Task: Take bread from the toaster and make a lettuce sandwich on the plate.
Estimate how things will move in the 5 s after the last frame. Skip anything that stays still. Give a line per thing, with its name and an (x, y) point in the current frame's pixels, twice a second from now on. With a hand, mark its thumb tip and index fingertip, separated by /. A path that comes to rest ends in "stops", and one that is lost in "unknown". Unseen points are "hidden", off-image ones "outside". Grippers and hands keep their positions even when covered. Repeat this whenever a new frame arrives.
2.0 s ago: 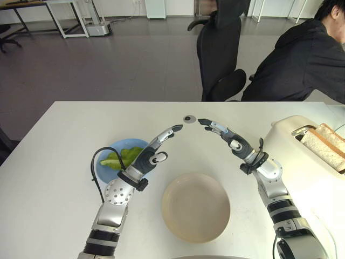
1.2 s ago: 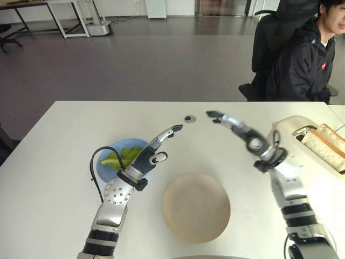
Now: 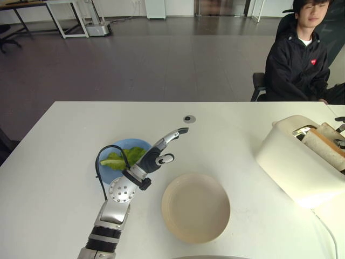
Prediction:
white bread slice: (331, 141) (335, 98) (235, 143) (181, 192) (187, 201) stops
green lettuce leaf: (127, 159) (127, 159) (127, 159) (127, 159) (127, 159) (128, 160) (132, 158) (164, 175) (188, 195) stops
beige plate: (196, 208) (196, 208) (196, 208) (193, 206) (185, 203) stops
left robot hand: (174, 157)/(188, 128) (167, 156)/(180, 128) (126, 160)/(117, 139) (127, 169)/(115, 149) (113, 166)/(112, 154) (112, 168)/(112, 157) (114, 160)/(115, 150) (145, 171)/(147, 162) (172, 190)/(174, 180) (168, 186)/(176, 170) (152, 175)/(170, 145)
right robot hand: (334, 141)/(336, 131) outside (249, 143)/(239, 129) (191, 194)/(182, 187) (219, 228)/(192, 199) (221, 229)/(192, 199) (221, 226)/(192, 195) (224, 207)/(199, 178) (226, 193)/(205, 166) (239, 184)/(221, 154) (274, 160)/(260, 123)

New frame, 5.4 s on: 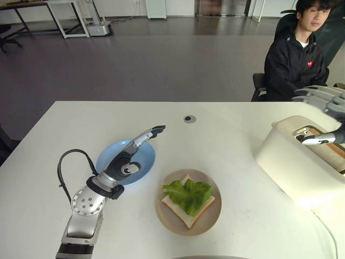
white bread slice: (188, 201) (188, 201) (188, 201) (188, 201) (188, 201) (188, 201) (188, 204) (189, 210) (193, 217) (200, 216) (197, 187)
white bread slice: (323, 152) (323, 151) (323, 150) (329, 133) (299, 109) (230, 156) (196, 187) (193, 193) (195, 200) (198, 200) (195, 174)
green lettuce leaf: (189, 195) (189, 195) (189, 195) (189, 195) (189, 195) (189, 196) (190, 200) (193, 206) (198, 213) (205, 212) (200, 183)
beige plate: (188, 202) (188, 202) (188, 202) (188, 202) (188, 202) (188, 202) (188, 205) (189, 209) (193, 215) (199, 213) (196, 188)
left robot hand: (140, 166)/(165, 126) (138, 161)/(158, 122) (136, 158)/(152, 119) (135, 157)/(150, 118) (132, 160)/(146, 119) (132, 171)/(148, 118) (136, 186)/(156, 123) (160, 219)/(180, 158) (190, 255)/(208, 209) (193, 250)/(210, 210) (195, 219)/(206, 182)
right robot hand: (301, 141)/(292, 99) (308, 143)/(304, 115) (314, 144)/(313, 127) (332, 118)/(336, 103) (321, 104)/(315, 87) (248, 145)/(239, 133) (205, 171)/(195, 162) (194, 176)/(185, 167) (187, 169)/(180, 164) (191, 147)/(183, 146) (213, 135)/(200, 129)

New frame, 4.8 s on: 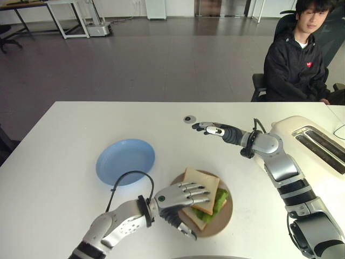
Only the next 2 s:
white bread slice: (201, 205) (197, 187) (197, 184) (196, 165) (192, 140)
white bread slice: (199, 190) (194, 174) (194, 172) (192, 153) (189, 129)
green lettuce leaf: (205, 201) (200, 183) (200, 180) (198, 161) (195, 137)
beige plate: (200, 203) (196, 188) (197, 185) (195, 165) (192, 140)
left robot hand: (196, 239)/(210, 200) (177, 222)/(187, 189) (167, 221)/(175, 203) (175, 198)/(181, 188) (183, 169)/(188, 159)
right robot hand: (205, 131)/(192, 127) (231, 166)/(215, 150) (241, 207)/(227, 192) (226, 199)/(219, 190) (209, 170)/(205, 162)

